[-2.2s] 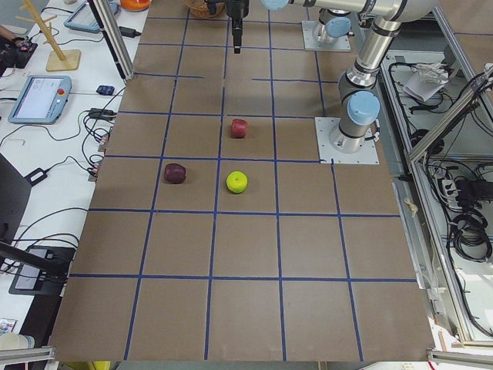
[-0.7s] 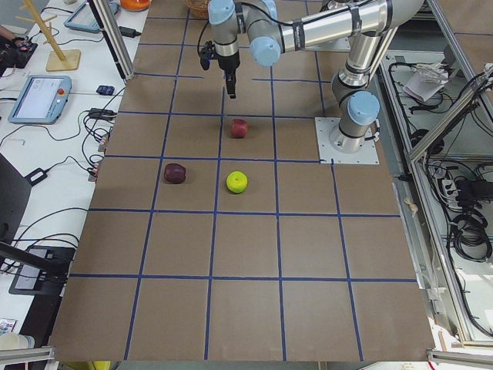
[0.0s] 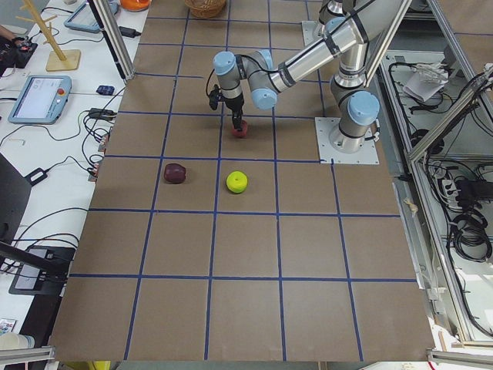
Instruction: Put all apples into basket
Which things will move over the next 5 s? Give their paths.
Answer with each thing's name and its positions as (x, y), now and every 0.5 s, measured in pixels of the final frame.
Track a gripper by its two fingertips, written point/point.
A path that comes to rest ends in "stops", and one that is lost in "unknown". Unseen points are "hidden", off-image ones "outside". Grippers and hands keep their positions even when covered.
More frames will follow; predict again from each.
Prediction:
red apple: (239, 128) (239, 128) (235, 117) (229, 98) (223, 80) (221, 73) (221, 73) (221, 72) (221, 72) (221, 72) (215, 54)
robot's left gripper: (240, 130)/(241, 115) (239, 137)/(240, 122) (232, 125)/(231, 113) (224, 88)/(222, 77) (225, 80)/(221, 69) (221, 76)/(217, 61) (215, 87)/(213, 72) (213, 116)/(213, 100) (220, 159)/(224, 141) (229, 189)/(237, 170) (234, 194)/(241, 175)
robot's right gripper: outside outside outside outside outside outside outside (222, 40)/(218, 32) (219, 69)/(214, 59) (222, 77)/(218, 67) (223, 78)/(220, 68)

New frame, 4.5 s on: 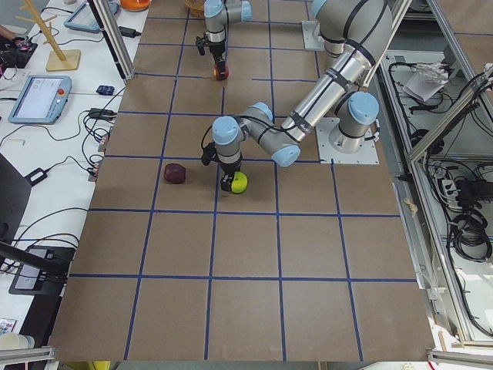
red apple: (221, 72) (215, 53) (210, 35) hidden hidden hidden hidden hidden hidden hidden hidden
green apple: (236, 182) (235, 180) (233, 174) (218, 132) (219, 94) (219, 78) (217, 76) (219, 75) (223, 75) hidden hidden
robot's left gripper: (230, 189)/(237, 171) (234, 194)/(241, 175) (232, 186)/(236, 169) (216, 142)/(217, 127) (216, 101)/(213, 88) (228, 82)/(225, 71) (225, 79)/(222, 66) (218, 80)/(213, 65) (203, 97)/(198, 81) (187, 138)/(189, 121) (168, 168)/(174, 150)
robot's right gripper: (223, 78)/(218, 68) (223, 77)/(220, 68) (210, 39)/(210, 31) outside outside outside outside outside (208, 11)/(209, 2) (214, 60)/(218, 49) (220, 79)/(223, 68)

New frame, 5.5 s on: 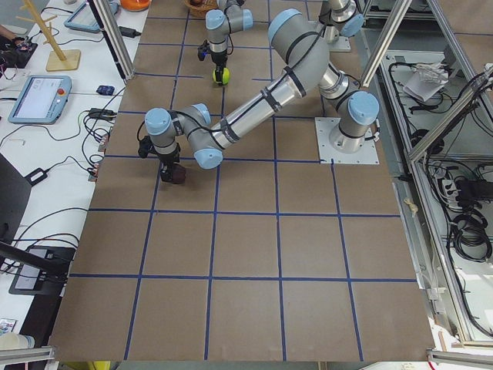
green apple: (221, 76) (211, 52) hidden hidden hidden hidden (201, 2) stops
dark purple apple: (175, 173) (176, 171) (187, 131) (202, 98) (218, 74) (223, 73) (226, 75) (227, 76) (228, 77) (229, 78) (223, 66)
robot's left gripper: (171, 180)/(177, 162) (173, 180)/(179, 163) (184, 143)/(187, 128) (206, 96)/(203, 82) (221, 79)/(216, 67) (230, 81)/(224, 67) (229, 70)/(221, 55) (243, 61)/(238, 45) (228, 60)/(229, 45) (233, 63)/(235, 49) (239, 62)/(240, 47)
robot's right gripper: (222, 86)/(225, 75) (212, 65)/(215, 55) (200, 5)/outside outside (203, 1)/outside outside (201, 2)/outside (212, 38)/(211, 29) (225, 75)/(224, 64) (229, 87)/(228, 75) (227, 86)/(226, 75)

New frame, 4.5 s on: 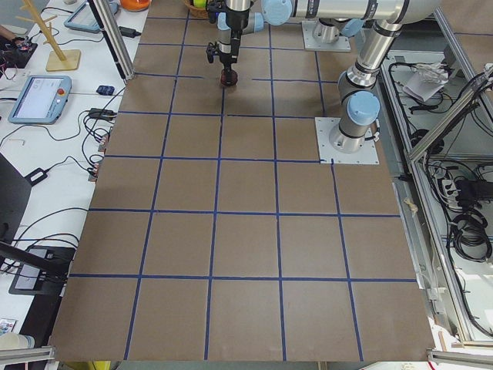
dark purple apple: (229, 78) (223, 65) (217, 53) hidden hidden hidden hidden hidden hidden hidden hidden
robot's right gripper: (229, 87)/(228, 75) (227, 85)/(226, 75) (225, 76)/(224, 67) (203, 28)/(204, 21) outside outside outside outside outside outside outside

